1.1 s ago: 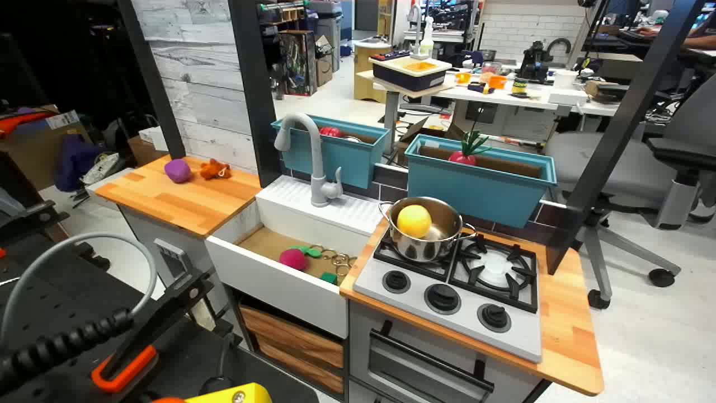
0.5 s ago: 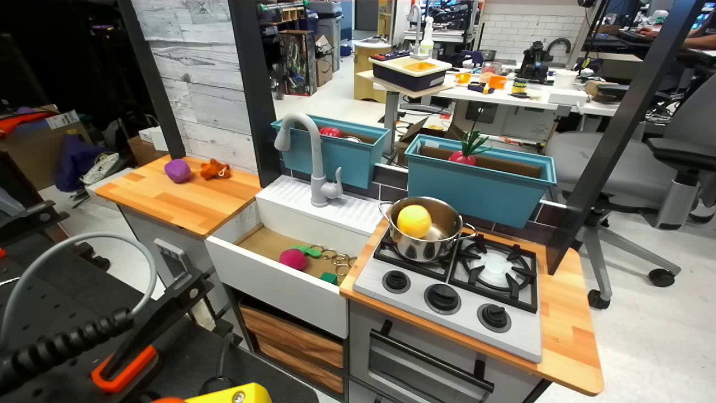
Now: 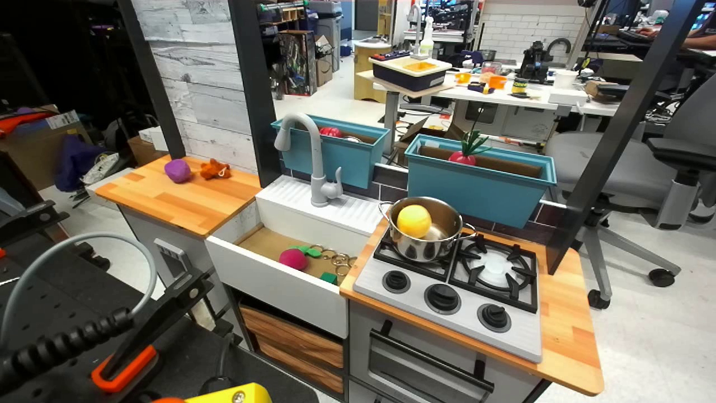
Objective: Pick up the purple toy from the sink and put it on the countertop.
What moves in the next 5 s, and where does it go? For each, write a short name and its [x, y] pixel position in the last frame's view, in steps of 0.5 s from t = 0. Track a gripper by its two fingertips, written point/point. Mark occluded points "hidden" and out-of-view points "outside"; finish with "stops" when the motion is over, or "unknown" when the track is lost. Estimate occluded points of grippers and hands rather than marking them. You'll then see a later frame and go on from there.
magenta plush radish with green leaves: [296, 259] [296, 259] [296, 259] [296, 259] [296, 259] [296, 259] [296, 259] [296, 259] [297, 256] [288, 235] [258, 219]
gripper: outside outside [228, 46]/[161, 55] [272, 134]/[226, 124] [289, 195]/[257, 175] [305, 228]/[279, 207] [310, 249]/[286, 229] [299, 267]/[275, 248] [303, 269]/[291, 260] [290, 241]/[285, 237] [265, 234]/[261, 230]

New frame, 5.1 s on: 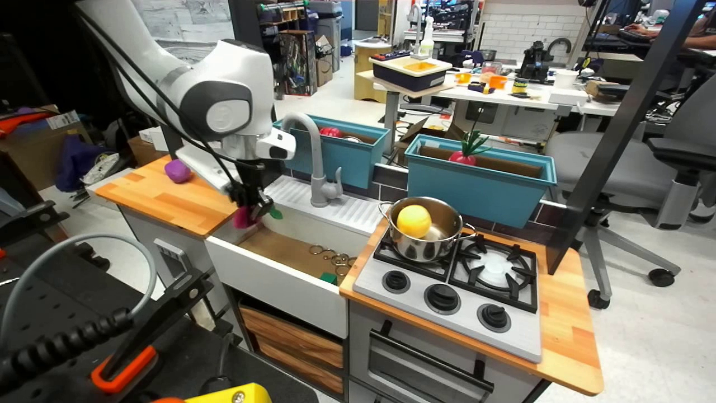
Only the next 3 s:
magenta plush radish with green leaves: [249, 215] [191, 195] [193, 200] [206, 206] [220, 205] [223, 202] [228, 201]
gripper: [251, 225]/[246, 221] [191, 205]/[186, 201] [187, 208]/[180, 204] [205, 219]/[198, 217] [225, 212]/[219, 211] [232, 208]/[213, 205] [247, 210]/[211, 204]

